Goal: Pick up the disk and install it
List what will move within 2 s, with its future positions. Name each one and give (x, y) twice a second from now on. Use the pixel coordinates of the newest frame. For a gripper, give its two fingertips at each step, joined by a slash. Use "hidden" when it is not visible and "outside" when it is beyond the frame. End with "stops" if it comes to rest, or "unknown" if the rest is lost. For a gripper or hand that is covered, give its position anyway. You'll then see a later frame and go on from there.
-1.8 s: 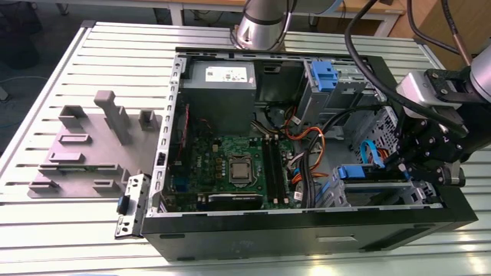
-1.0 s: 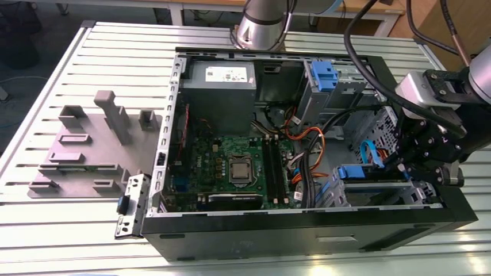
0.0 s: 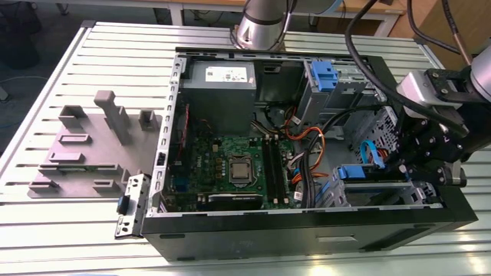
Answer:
black robot gripper: (384, 165)/(387, 170) (388, 160)/(391, 165) (390, 156)/(393, 161) stops

